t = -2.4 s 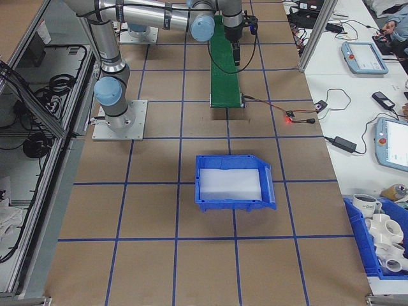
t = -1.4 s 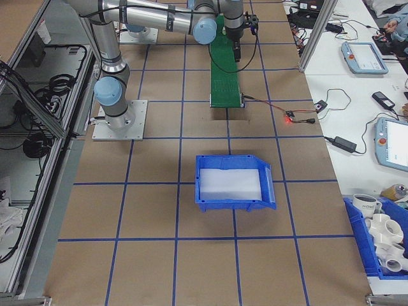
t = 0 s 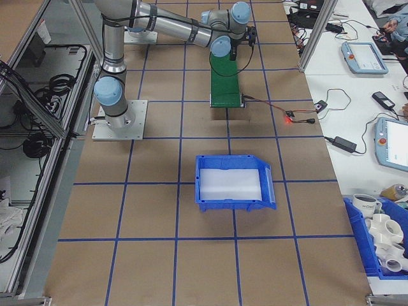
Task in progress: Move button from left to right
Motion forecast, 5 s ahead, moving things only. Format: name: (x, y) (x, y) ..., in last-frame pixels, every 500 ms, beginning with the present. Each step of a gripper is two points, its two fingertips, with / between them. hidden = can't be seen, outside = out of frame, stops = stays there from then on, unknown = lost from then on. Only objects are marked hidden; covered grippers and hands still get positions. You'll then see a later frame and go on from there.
green push button: hidden hidden hidden hidden (228, 75) (234, 78) (236, 96) (234, 129) (233, 162) (232, 171) (231, 180)
robot gripper: (233, 61)/(232, 57) (231, 63)/(231, 60) (230, 67)/(229, 63) (229, 72)/(228, 68) (228, 76)/(228, 73) (234, 80)/(234, 76) (236, 98)/(236, 94) (234, 131)/(234, 127) (232, 164)/(233, 160) (231, 174)/(232, 169) (230, 183)/(231, 179)

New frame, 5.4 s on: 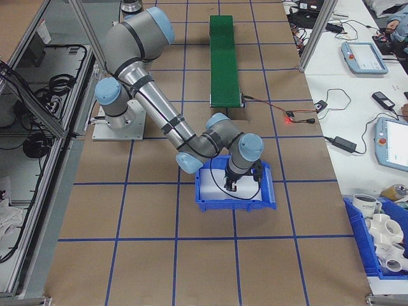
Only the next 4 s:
robot gripper: (229, 190)/(230, 185) (229, 191)/(229, 185) (228, 191)/(229, 185) (232, 173)/(232, 167) (236, 155)/(236, 149) (240, 136)/(240, 131) (237, 93)/(237, 88) (235, 49)/(235, 45) (233, 48)/(233, 44)

